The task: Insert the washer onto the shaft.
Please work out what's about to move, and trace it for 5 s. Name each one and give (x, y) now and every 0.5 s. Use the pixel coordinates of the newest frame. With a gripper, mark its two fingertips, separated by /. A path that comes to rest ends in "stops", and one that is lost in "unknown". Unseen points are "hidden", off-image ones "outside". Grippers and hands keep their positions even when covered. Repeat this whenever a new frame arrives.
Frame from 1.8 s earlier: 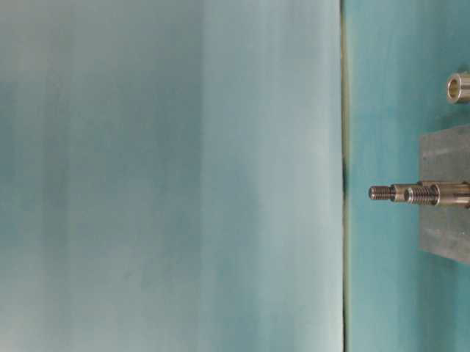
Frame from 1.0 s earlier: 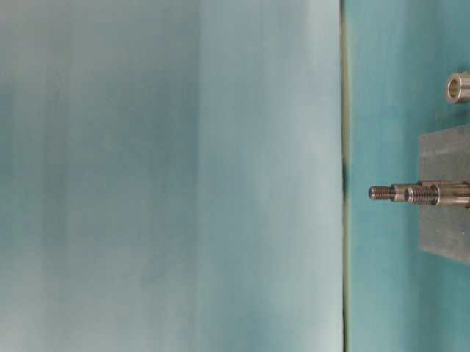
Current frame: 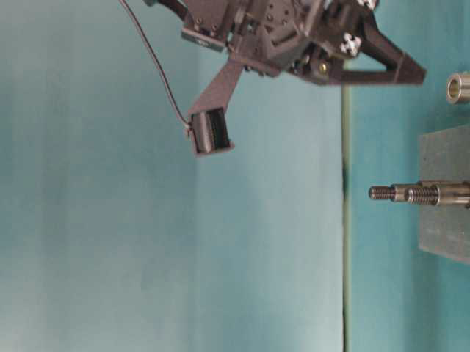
metal ring washer: (460, 88) (460, 88) (460, 88) (460, 88) (423, 110) (385, 132) (347, 161) (354, 181) (364, 196) (379, 191) (400, 192)
robot's right gripper: (419, 86)/(419, 86) (466, 95)/(420, 100) outside/(430, 95) outside/(442, 93) outside/(451, 96) (456, 98)/(439, 98) (349, 167)/(338, 163) (353, 201)/(342, 196) (363, 204)/(351, 199) (384, 200)/(371, 194) (395, 201)/(372, 191)

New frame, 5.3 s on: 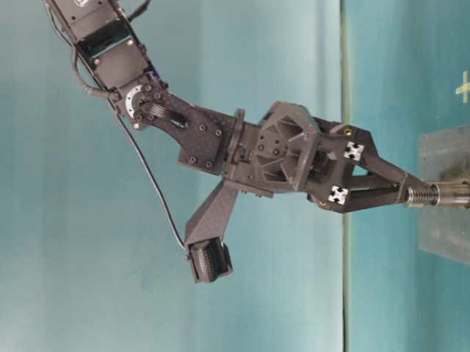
metal ring washer: hidden hidden hidden hidden hidden hidden hidden hidden hidden (409, 141) (418, 187)
robot's right gripper: (421, 201)/(392, 188) (427, 204)/(400, 192) (386, 153)/(365, 144) (458, 89)/(424, 92) outside outside outside outside outside (401, 165)/(386, 160) (415, 207)/(397, 200)

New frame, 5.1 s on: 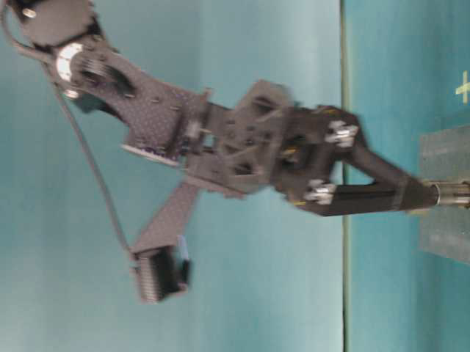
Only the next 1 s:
metal ring washer: (420, 197) (433, 197) (459, 195)
robot's right gripper: (422, 208)/(403, 201) (444, 208)/(423, 201) outside/(444, 199)

